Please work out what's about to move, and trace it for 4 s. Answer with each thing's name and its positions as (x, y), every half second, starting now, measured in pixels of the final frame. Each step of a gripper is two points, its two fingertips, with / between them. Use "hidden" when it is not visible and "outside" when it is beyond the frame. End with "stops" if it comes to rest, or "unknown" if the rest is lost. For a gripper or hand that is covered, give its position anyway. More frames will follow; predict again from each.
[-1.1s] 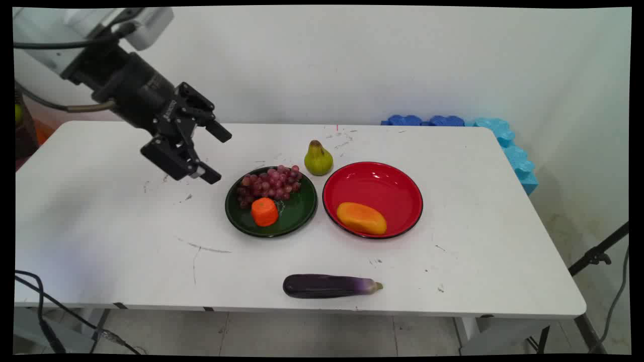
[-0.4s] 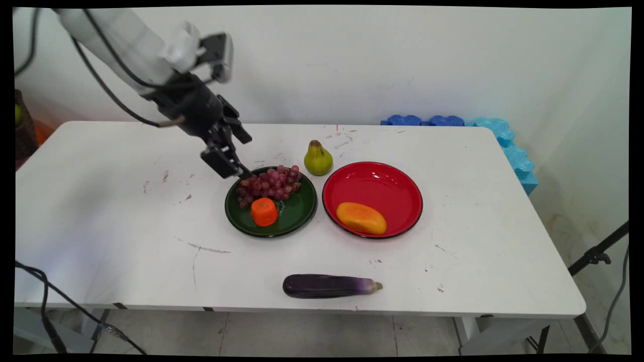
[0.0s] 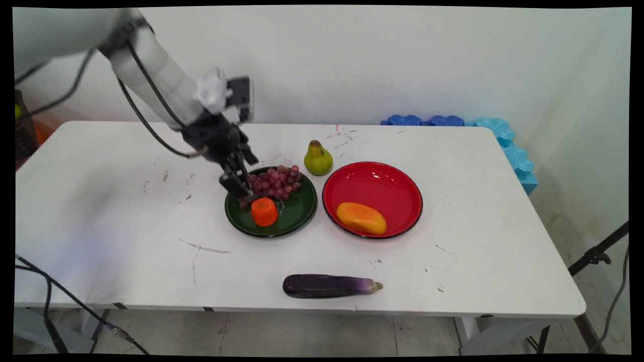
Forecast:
orange fruit: (265, 212) (265, 212) (266, 212) (274, 208) (295, 191) (321, 193) (330, 224) (328, 245) (326, 251)
black robot gripper: (254, 199)/(256, 162) (263, 217)/(264, 184) (270, 218)/(268, 196) (278, 214)/(276, 196) (299, 198)/(294, 177) (326, 200)/(320, 178) (336, 233)/(330, 210) (333, 254)/(329, 231) (331, 261)/(328, 237)

